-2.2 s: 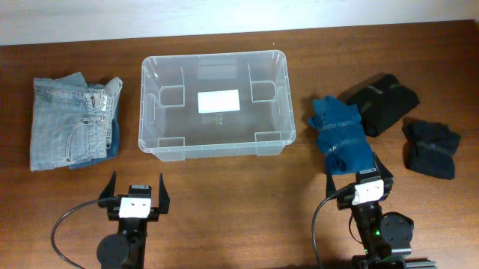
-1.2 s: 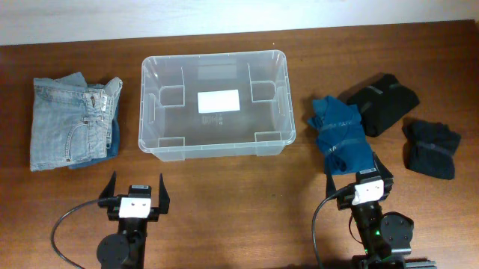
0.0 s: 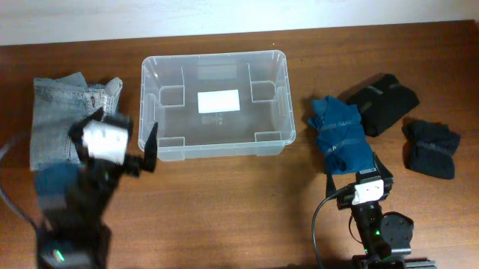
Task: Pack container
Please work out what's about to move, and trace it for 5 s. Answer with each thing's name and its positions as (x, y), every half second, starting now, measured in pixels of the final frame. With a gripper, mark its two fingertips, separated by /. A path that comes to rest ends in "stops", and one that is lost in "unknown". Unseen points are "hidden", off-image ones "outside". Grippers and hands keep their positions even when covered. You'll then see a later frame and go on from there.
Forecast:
light blue folded jeans: (74, 122) (74, 122) (74, 122) (74, 122) (75, 121) (73, 105) (102, 65) (164, 52) (189, 80) (198, 91) (200, 89)
left gripper: (103, 108)/(156, 123) (136, 67)/(158, 67) (71, 69)/(81, 94) (44, 99)/(56, 119) (49, 113)/(56, 125) (52, 93)/(52, 100) (82, 41)/(80, 48) (150, 19)/(148, 28) (194, 43)/(195, 52) (206, 54)/(209, 62) (209, 53)/(211, 61)

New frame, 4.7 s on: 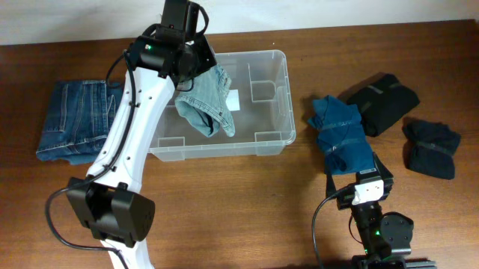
light blue folded jeans: (202, 93) (199, 87) (199, 94) (200, 102) (201, 102) (201, 102) (203, 101) (207, 100) (203, 102) (197, 104) (193, 105)
left gripper: (210, 57)/(212, 64) (209, 51)/(211, 58) (207, 61)/(209, 68) (205, 71)/(207, 79) (208, 72)/(209, 80) (211, 71)/(212, 79) (214, 70)/(215, 78) (215, 68)/(216, 76) (208, 67)/(207, 80) (198, 67)/(195, 86) (159, 51)/(160, 75)

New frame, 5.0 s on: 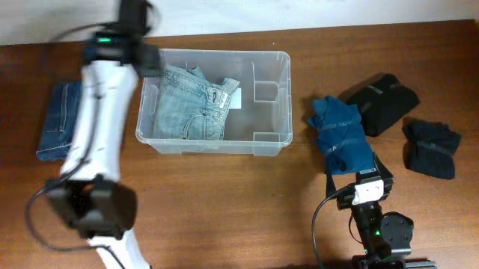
light blue folded jeans: (193, 105) (193, 105) (193, 105) (193, 105) (193, 105) (193, 105) (193, 105) (193, 105) (188, 106) (170, 108) (170, 108)
dark blue folded jeans: (81, 122) (81, 122) (85, 118) (92, 112) (99, 106) (107, 58) (180, 67) (202, 90) (190, 102) (165, 106) (165, 106)
clear plastic bin: (216, 102) (216, 102) (216, 102) (216, 102) (216, 102) (216, 102) (216, 102) (216, 102) (209, 103) (190, 105) (190, 105)
left gripper: (159, 51)/(160, 75) (57, 74)/(70, 94) (29, 85)/(43, 100) (50, 86)/(57, 98) (71, 88)/(72, 95) (86, 41)/(83, 47) (171, 44)/(171, 52) (207, 64)/(207, 71) (196, 74)/(196, 84) (175, 69)/(178, 90) (114, 24)/(128, 59)

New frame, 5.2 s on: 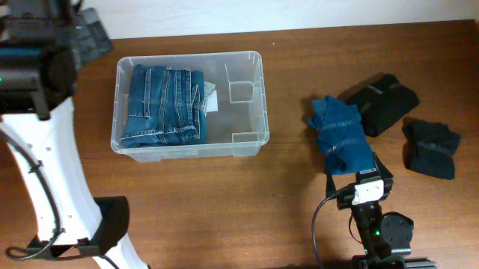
blue taped garment bundle: (341, 135) (341, 135) (341, 135) (341, 135) (341, 135) (346, 140) (287, 76) (225, 89) (227, 104) stops
left gripper: (94, 9)/(111, 49) (56, 13)/(75, 51) (77, 34)/(90, 67) (84, 41)/(95, 72) stops
right gripper: (327, 164)/(373, 152) (324, 154)/(361, 149) (322, 121)/(331, 140) (324, 117)/(325, 141) (326, 123)/(328, 145) (339, 127)/(340, 141) (278, 69)/(282, 85) (205, 84)/(214, 102) (235, 73)/(240, 94) (308, 47)/(305, 76) (349, 75)/(355, 106)

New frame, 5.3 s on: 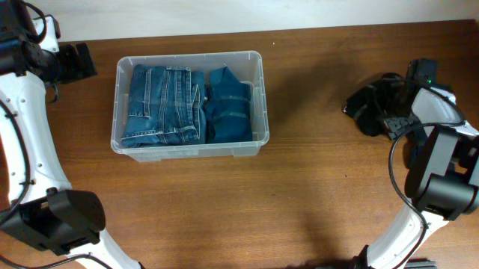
black taped garment bundle: (381, 104) (329, 87) (278, 70) (242, 70) (234, 88) (232, 100) stops
small dark navy garment bundle: (432, 149) (432, 149) (432, 149) (432, 149) (432, 149) (432, 149) (432, 149) (432, 149) (432, 149) (434, 149) (422, 115)
right gripper: (376, 93)/(388, 126) (327, 80)/(335, 107) (277, 66)/(282, 89) (240, 66)/(245, 86) (228, 81)/(235, 99) (244, 78)/(258, 109) (411, 65)/(400, 91) (445, 117)/(436, 140) (427, 129)/(429, 154) (431, 139)/(434, 155) (425, 108)/(427, 122)

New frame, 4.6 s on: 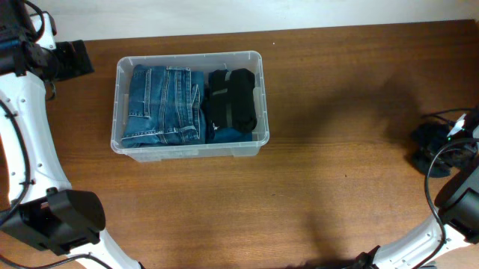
small dark navy garment bundle: (434, 149) (419, 106) (269, 74) (232, 80) (228, 88) (226, 90) (227, 90) stops
right gripper: (433, 140)/(436, 154) (424, 100)/(425, 114) (269, 71)/(273, 86) (227, 78)/(234, 93) (215, 80)/(224, 99) (208, 77)/(217, 100) (216, 65)/(224, 92) (233, 49)/(237, 78) (263, 49)/(266, 86) (325, 93)/(331, 137) (382, 119)/(440, 125)

